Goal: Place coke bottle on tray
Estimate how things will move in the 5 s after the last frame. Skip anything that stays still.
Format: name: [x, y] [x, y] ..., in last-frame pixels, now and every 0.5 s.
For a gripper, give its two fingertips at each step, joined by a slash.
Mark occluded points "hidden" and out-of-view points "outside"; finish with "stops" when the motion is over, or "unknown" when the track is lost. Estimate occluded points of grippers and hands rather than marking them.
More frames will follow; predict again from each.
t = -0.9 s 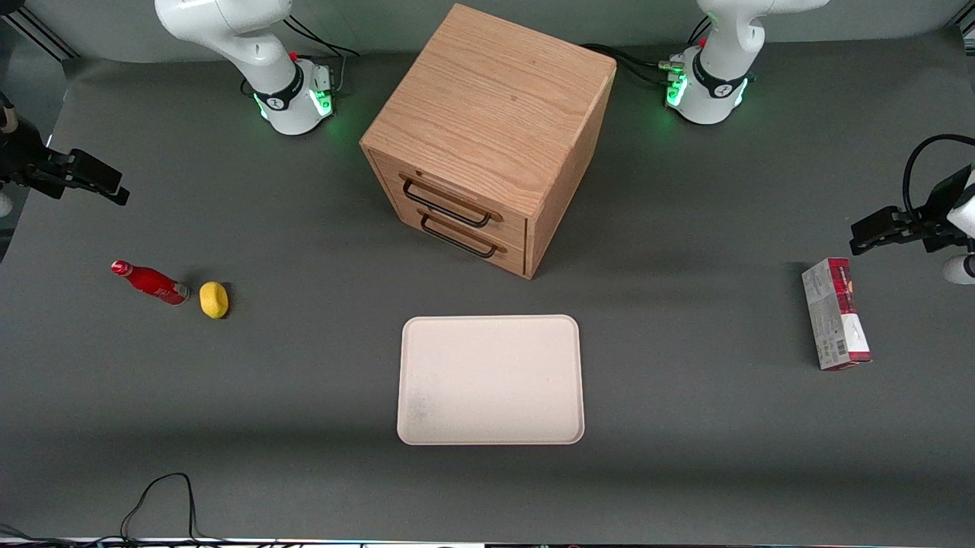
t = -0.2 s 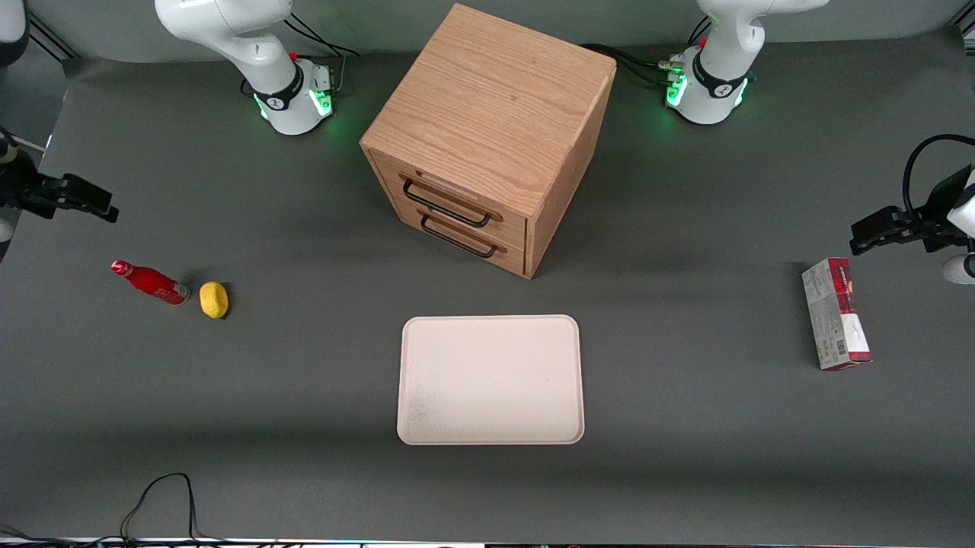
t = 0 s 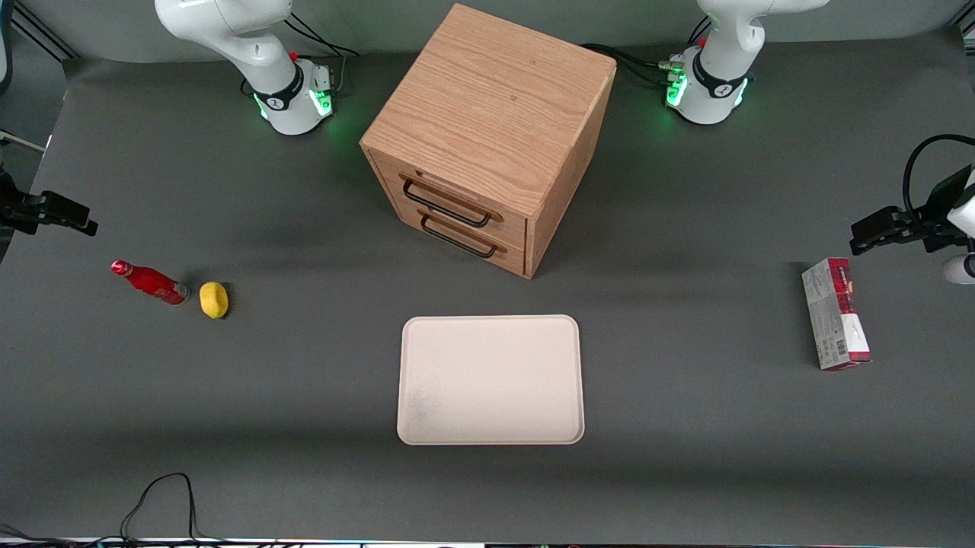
red coke bottle: [151, 282] [151, 282] [151, 282] [151, 282] [145, 287] [138, 295] [130, 302] [159, 297] [233, 298] [348, 358] [395, 399]
gripper: [41, 230]/[96, 231] [66, 259]/[112, 258] [101, 277]/[140, 275] [106, 278]/[146, 276] [124, 278]/[146, 277] [128, 278]/[142, 278] [97, 295]/[113, 296] [87, 285]/[105, 289] [190, 283]/[208, 289] [326, 348]/[344, 354] [373, 390]/[390, 396]

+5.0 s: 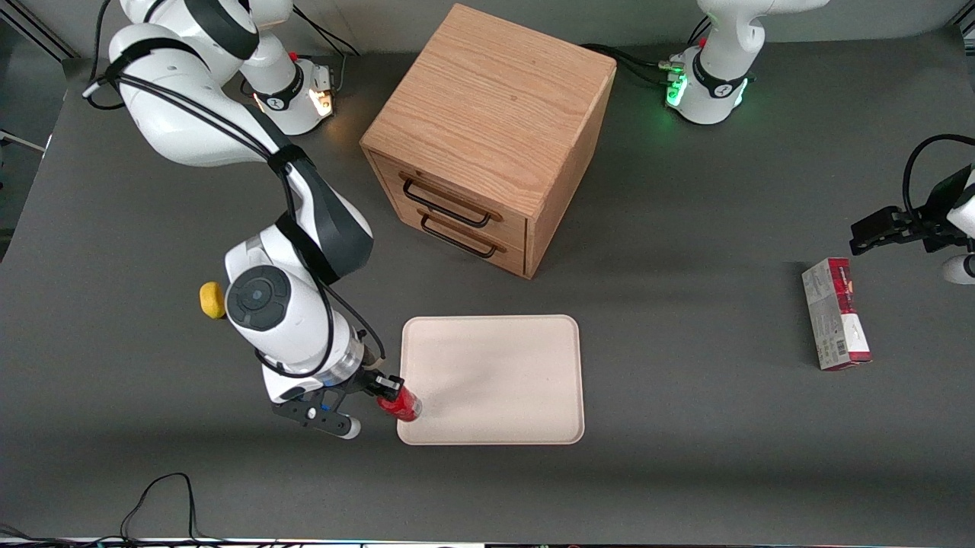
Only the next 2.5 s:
red coke bottle: [398, 402] [411, 403] [418, 403] stops
gripper: [375, 391]/[391, 396] [388, 395]/[404, 400] [392, 395]/[418, 402] [358, 390]/[404, 402] [253, 335]/[306, 340] [134, 229]/[188, 234]

